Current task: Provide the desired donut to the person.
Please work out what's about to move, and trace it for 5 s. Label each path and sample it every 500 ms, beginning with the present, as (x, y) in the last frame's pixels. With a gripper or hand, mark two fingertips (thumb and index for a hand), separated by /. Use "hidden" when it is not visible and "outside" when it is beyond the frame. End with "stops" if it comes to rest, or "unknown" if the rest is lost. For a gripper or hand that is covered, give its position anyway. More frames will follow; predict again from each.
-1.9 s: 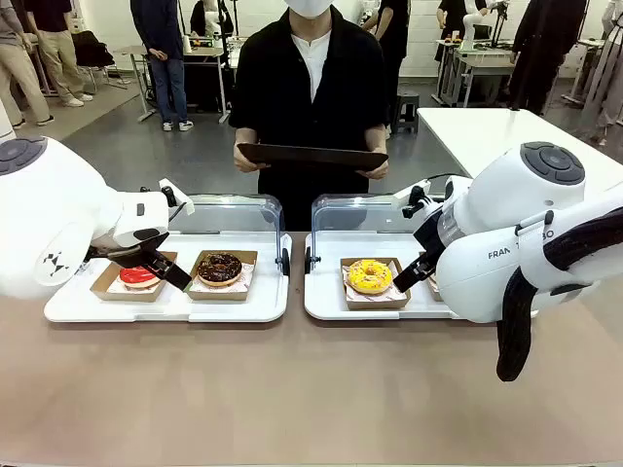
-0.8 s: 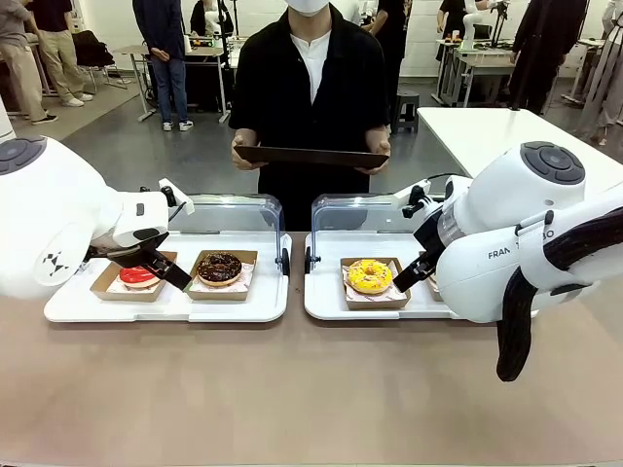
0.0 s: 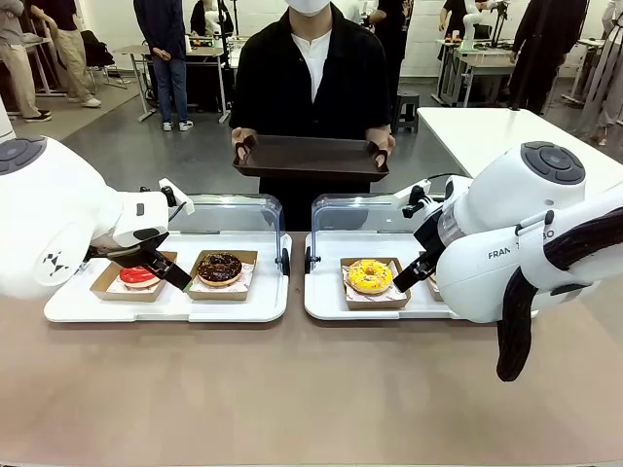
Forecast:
dark serving tray with handles: (311, 158) (311, 157) (310, 157) (309, 158) (307, 158) (306, 157) (304, 155) (303, 155) (304, 155) (301, 152) (294, 151)
hand on the left: (240, 145)/(242, 159) (240, 142)/(243, 158) (239, 143)/(242, 158) (238, 144)/(241, 159) (237, 143)/(240, 159) (236, 142)/(239, 157) (235, 140)/(238, 156) (234, 139)/(237, 155) (235, 141)/(237, 156) (234, 139)/(235, 155) (230, 139)/(230, 156)
hand on the right: (386, 147)/(380, 163) (389, 147)/(381, 162) (386, 148)/(379, 163) (383, 148)/(377, 164) (381, 148)/(375, 164) (380, 147)/(374, 163) (378, 146)/(373, 162) (377, 145)/(372, 161) (376, 144)/(371, 161) (375, 136)/(373, 156) (373, 123)/(383, 149)
robot's left gripper: (188, 288)/(157, 267) (178, 274)/(147, 251) (144, 260)/(114, 232) (102, 243)/(68, 214) (107, 248)/(74, 218) (105, 224)/(96, 206) (11, 187)/(45, 179) outside outside outside outside
robot's right gripper: (431, 265)/(398, 287) (439, 258)/(406, 281) (482, 240)/(442, 275) (541, 194)/(487, 230) (534, 198)/(482, 234) (543, 181)/(517, 182) outside outside outside outside outside

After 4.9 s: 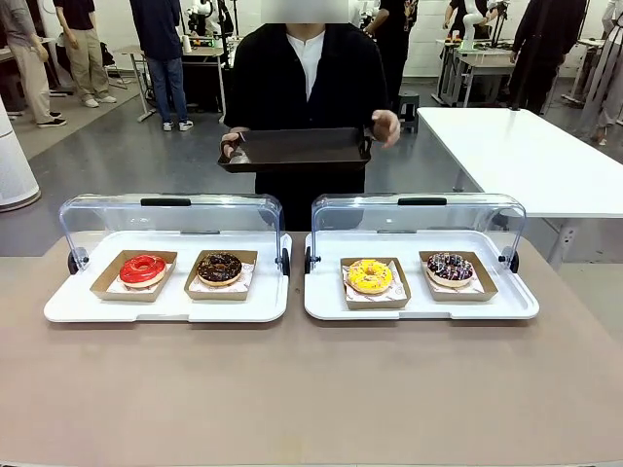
dark serving tray with handles: (295, 150) (289, 154) (283, 149) (279, 147) (277, 146) (282, 148) (290, 149) (295, 150) stops
hand on the left: (231, 139)/(231, 156) (229, 137)/(225, 156) (222, 133)/(218, 151) (218, 131)/(214, 150) (215, 131)/(211, 151) (222, 131)/(218, 151) (230, 131)/(226, 152) (235, 131)/(231, 152) stops
hand on the right: (375, 118)/(386, 144) (366, 143)/(370, 170) (363, 147)/(368, 176) (358, 149)/(364, 178) (352, 150)/(359, 178) (357, 150)/(362, 178) (363, 153)/(367, 182) (366, 155)/(369, 184) (364, 157)/(367, 186) (361, 158)/(363, 187) (360, 158)/(360, 186)
robot's right gripper: outside outside outside outside outside outside outside outside outside outside (512, 188)/(515, 204)

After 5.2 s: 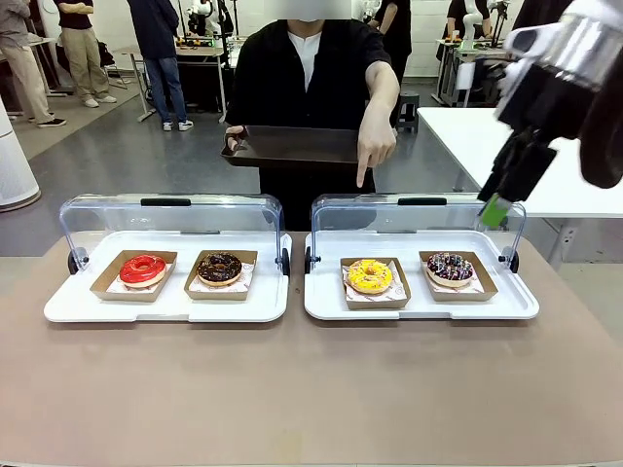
robot's right gripper: (481, 204)/(483, 225) (449, 227)/(453, 250) (450, 224)/(454, 247) (446, 223)/(448, 249) (412, 242)/(418, 272) (394, 259)/(401, 288) (393, 265)/(400, 293) (392, 265)/(399, 294) (396, 268)/(404, 297) (391, 277)/(398, 306) (396, 278)/(403, 307)

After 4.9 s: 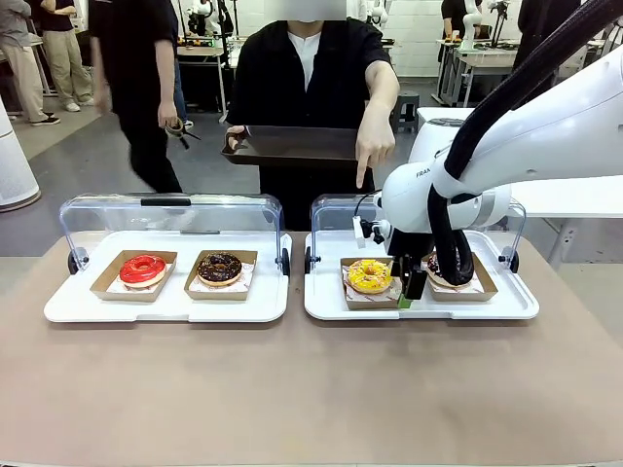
yellow donut in cardboard box: (374, 282) (374, 282) (371, 280) (370, 274) (371, 273) (367, 265) (368, 220) (369, 176) (364, 165) stops
hand on the left: (238, 129)/(233, 147) (238, 129)/(233, 148) (237, 131)/(232, 150) (237, 132)/(232, 151) (236, 132)/(231, 151) (235, 131)/(229, 150) (234, 131)/(229, 150) (234, 131)/(229, 150) (235, 130)/(230, 147) (237, 128)/(229, 149) (229, 131)/(220, 153)
hand on the right: (357, 159)/(359, 187) (357, 160)/(359, 189) (357, 161)/(359, 190) (357, 161)/(359, 191) (358, 158)/(357, 182) (366, 144)/(350, 149) (365, 139)/(360, 149) (363, 134)/(369, 150) (364, 132)/(372, 148) (368, 131)/(377, 148) (374, 131)/(386, 151)
robot's right gripper: (395, 278)/(402, 307) (396, 283)/(401, 306) (395, 289)/(399, 303) (397, 295)/(398, 298) (397, 295)/(397, 296) (397, 281)/(397, 282) (403, 252)/(403, 253) (407, 178)/(407, 179) (396, 169)/(396, 170) stops

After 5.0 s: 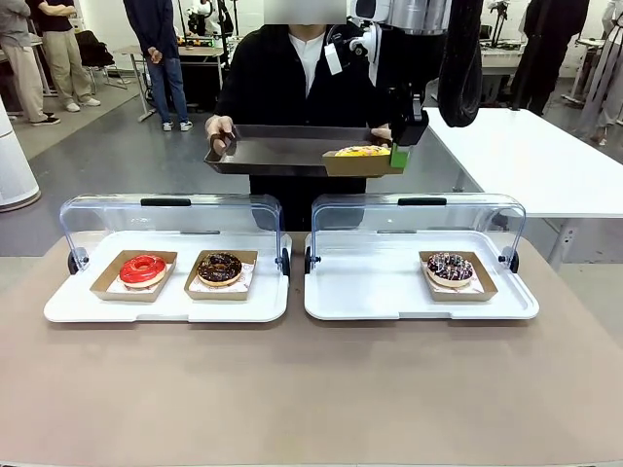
yellow donut in cardboard box: (363, 161) (363, 161) (364, 158) (364, 156) (365, 144) (357, 152) (354, 159) stops
dark serving tray with handles: (301, 151) (301, 166) (301, 168) (301, 170) (302, 172) (305, 171) (306, 171) (306, 170) stops
hand on the left: (229, 131)/(220, 153) (221, 141)/(212, 163) (220, 144)/(211, 165) (218, 147)/(210, 167) (219, 149)/(212, 168) (221, 149)/(214, 168) (221, 150)/(214, 168) (222, 150)/(215, 168) (224, 149)/(217, 167) stops
hand on the right: (374, 131)/(386, 151) (383, 142)/(392, 163) (384, 144)/(393, 165) (386, 145)/(394, 167) (389, 146)/(395, 168) (395, 147)/(397, 168) (397, 148)/(397, 170) (398, 148)/(398, 170) (399, 148)/(399, 170) (398, 145)/(398, 167) (397, 143)/(398, 164)
robot's right gripper: (397, 165)/(397, 166) (397, 165)/(397, 166) (397, 165)/(397, 166) (398, 158)/(399, 159) (398, 145)/(398, 146) (385, 156)/(385, 157) (381, 166)/(381, 166) (380, 158)/(386, 172) (380, 153)/(388, 172) (380, 153)/(388, 172) (388, 156)/(397, 171)

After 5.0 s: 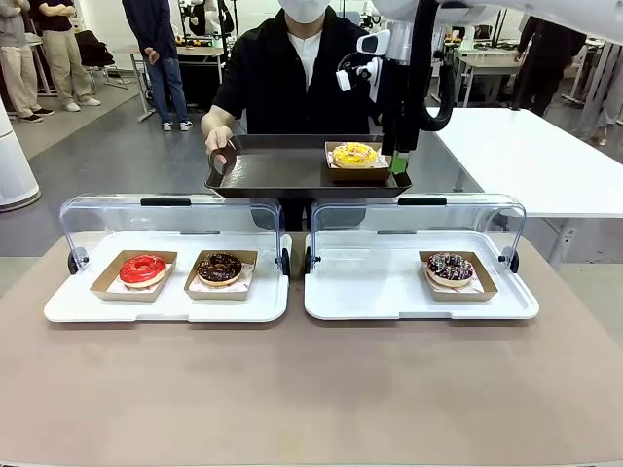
yellow donut in cardboard box: (356, 161) (354, 160) (349, 161) (348, 153) (346, 150) (346, 150) (346, 152) (346, 153) (344, 154) (338, 155) (337, 153)
dark serving tray with handles: (308, 166) (306, 165) (298, 167) (300, 158) (302, 155) (304, 155) (306, 157) (306, 157) (304, 157) (299, 158) (298, 155)
hand on the left: (223, 145)/(217, 163) (219, 145)/(213, 163) (212, 148)/(206, 165) (214, 139)/(208, 157) (224, 137)/(220, 155) (234, 138)/(230, 155) (238, 141)/(234, 157) (244, 140)/(236, 157) (245, 140)/(234, 156) (241, 140)/(231, 157) (239, 138)/(229, 156)
hand on the right: (397, 143)/(398, 164) (390, 143)/(394, 163) (385, 145)/(388, 165) (384, 137)/(387, 159) (379, 136)/(382, 156) (375, 139)/(379, 156) (374, 142)/(379, 159) (373, 143)/(377, 160) (370, 143)/(376, 160) (375, 145)/(377, 168) (421, 146)/(431, 164)
robot's right gripper: (388, 156)/(397, 171) (427, 157)/(437, 175) (456, 197)/(467, 222) (453, 196)/(464, 222) (454, 196)/(465, 221) (554, 178)/(571, 208) (615, 201)/outside outside outside stops

